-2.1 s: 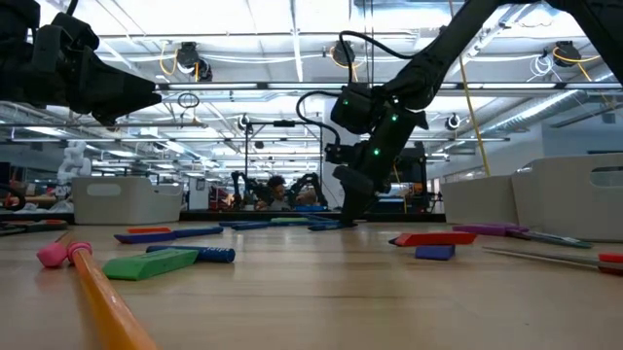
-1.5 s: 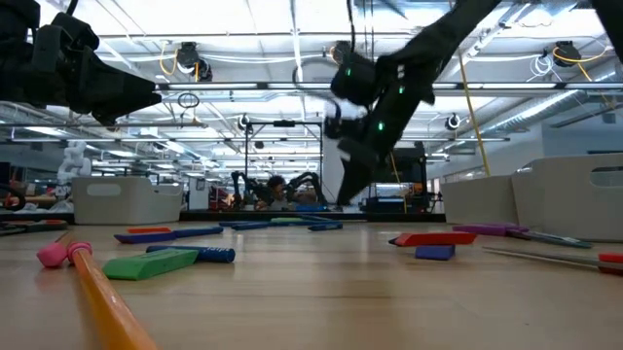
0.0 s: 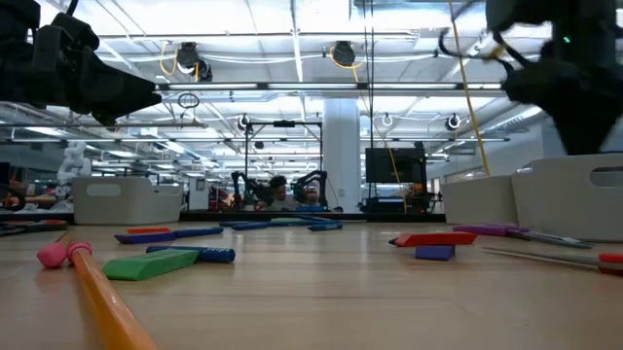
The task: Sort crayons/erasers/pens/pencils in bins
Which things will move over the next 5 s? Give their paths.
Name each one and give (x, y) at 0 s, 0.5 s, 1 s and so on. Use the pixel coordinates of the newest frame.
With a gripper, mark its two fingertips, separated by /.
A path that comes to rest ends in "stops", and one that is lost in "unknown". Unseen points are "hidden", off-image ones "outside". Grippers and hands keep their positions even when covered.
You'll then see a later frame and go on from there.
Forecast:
blue pen: (325, 227) (325, 227) (325, 227) (328, 227) (335, 226) (342, 224) (437, 133) hidden hidden hidden hidden
robot's right gripper: (571, 151)/(583, 152) (366, 93)/(372, 100) (308, 165)/(311, 170) (325, 217)/(320, 215) (334, 232)/(332, 231) (333, 221)/(333, 220) (397, 117)/(397, 119) (552, 147)/(554, 147) (567, 176)/(579, 176) (377, 115)/(377, 120) (421, 222)/(409, 221)

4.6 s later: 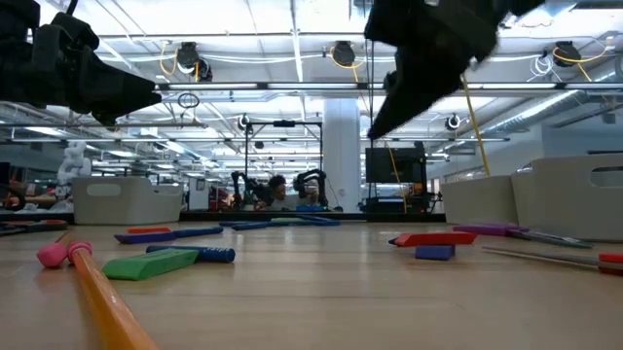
dark crayon: (426, 240) (426, 240) (425, 239) (455, 190) (520, 130) hidden hidden hidden hidden hidden hidden
robot's right gripper: (378, 141)/(373, 144) (428, 232)/(416, 230) (453, 257)/(448, 256) (424, 171)/(421, 172) (522, 127)/(523, 128) (575, 201)/(578, 200) (484, 131)/(493, 135) (318, 103)/(320, 109) (224, 121)/(229, 127) (226, 236)/(238, 227) (229, 263)/(238, 258)

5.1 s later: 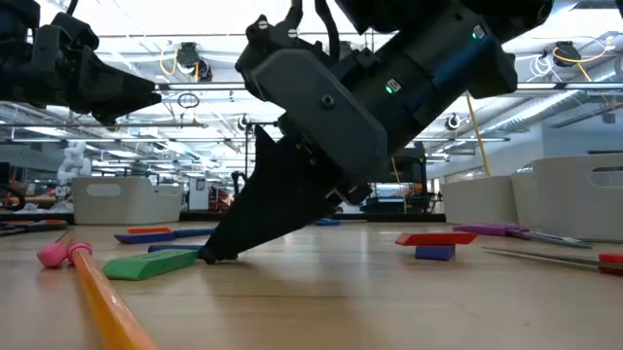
blue crayon: (192, 253) (319, 195) (446, 138) (547, 92) hidden hidden hidden hidden hidden hidden hidden
purple-handled scissors: (519, 234) (519, 234) (519, 234) (519, 234) (519, 234) (519, 234) (519, 234) (519, 234) (523, 234) (479, 219) (338, 104)
robot's left gripper: (162, 99)/(155, 88) (162, 99)/(155, 88) (162, 99)/(155, 88) (162, 99)/(155, 88) (162, 96)/(155, 82) (163, 84)/(157, 67) (163, 89)/(158, 74) (163, 93)/(158, 78) (163, 95)/(161, 81) stops
robot's right gripper: (236, 267)/(243, 263) (243, 250)/(244, 248) (371, 120)/(371, 121) (578, 115)/(578, 114) (618, 189)/(617, 187) (504, 107)/(508, 110) (457, 190)/(459, 187) (468, 223)/(471, 220) (468, 239)/(470, 237) (438, 217)/(438, 217) (315, 66)/(315, 67)

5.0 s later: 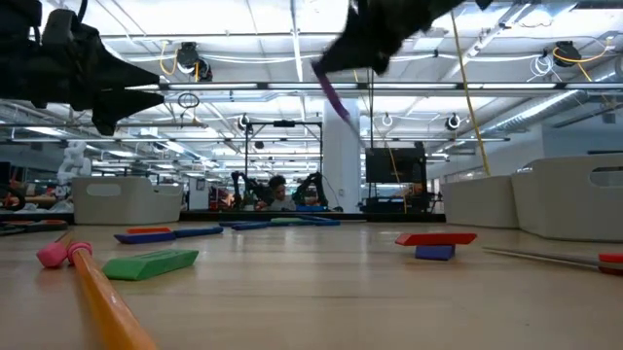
purple-handled scissors: (338, 104) (252, 44) (208, 19) (211, 29) (214, 38) (216, 47) (184, 100) (151, 153) (122, 188) (109, 193) (109, 193)
robot's left gripper: (165, 99)/(160, 80) (178, 75)/(154, 47) (214, 38)/(174, 5) (226, 20)/outside (208, 6)/(206, 4) (212, 77)/(212, 76) (175, 133)/(175, 132) (127, 177)/(129, 178) (117, 187)/(123, 190) (107, 157)/(117, 162) (187, 111)/(195, 105)
robot's right gripper: (315, 66)/(315, 67) outside outside outside outside outside outside outside outside (359, 19)/(348, 37) (498, 96)/(488, 131)

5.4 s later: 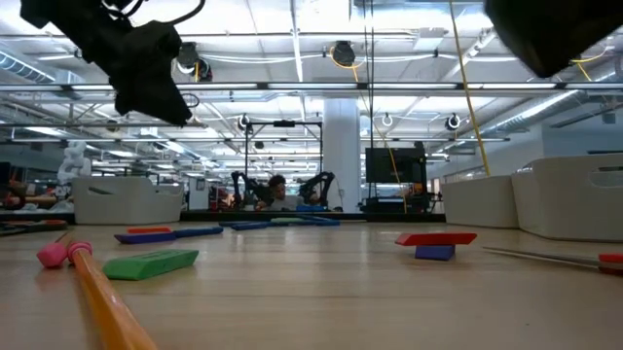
red-handled scissors: (589, 262) (589, 262) (591, 261) (583, 219) (458, 67) (370, 56) (337, 70) (332, 64) (330, 65) (317, 58) (258, 74)
robot's left gripper: (187, 126)/(192, 119) (202, 116)/(206, 106) (195, 118)/(198, 109) (195, 117)/(197, 107) (197, 114)/(200, 105) (261, 91)/(262, 69) (302, 55)/(306, 29) (336, 59)/(349, 38) (338, 50)/(340, 48) (334, 34)/(335, 32) outside
robot's right gripper: outside outside outside outside (475, 62)/(476, 64) (373, 110)/(374, 110) (355, 101)/(356, 100) (354, 96)/(356, 95) (354, 97)/(356, 95) (350, 66)/(362, 59) (340, 61)/(354, 56)

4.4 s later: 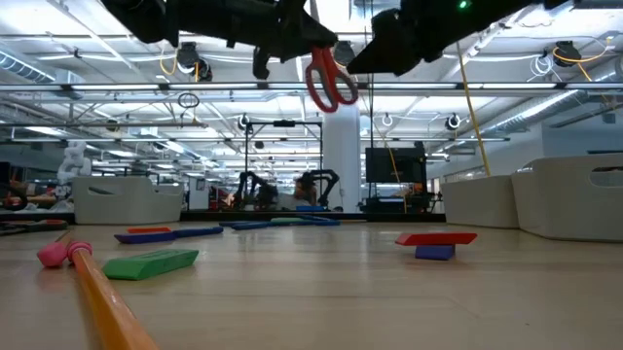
red-handled scissors: (325, 56) (266, 72) (208, 88) (156, 108) (115, 133) (114, 163) (114, 175) (115, 186) (115, 193) stops
robot's left gripper: (334, 39)/(336, 37) outside (275, 32)/(277, 30) (169, 123)/(171, 123) (130, 143)/(132, 144) (126, 173)/(128, 175) (127, 155)/(134, 163) (176, 97)/(186, 94) (207, 96)/(210, 90) stops
robot's right gripper: (351, 69)/(363, 62) (339, 60)/(353, 55) (334, 17)/(346, 20) (334, 12)/(345, 18) (325, 27)/(336, 34) (339, 42)/(347, 49) (331, 61)/(341, 63) (296, 123)/(305, 123) (314, 182)/(320, 181) (342, 220)/(343, 218) (368, 229)/(368, 228)

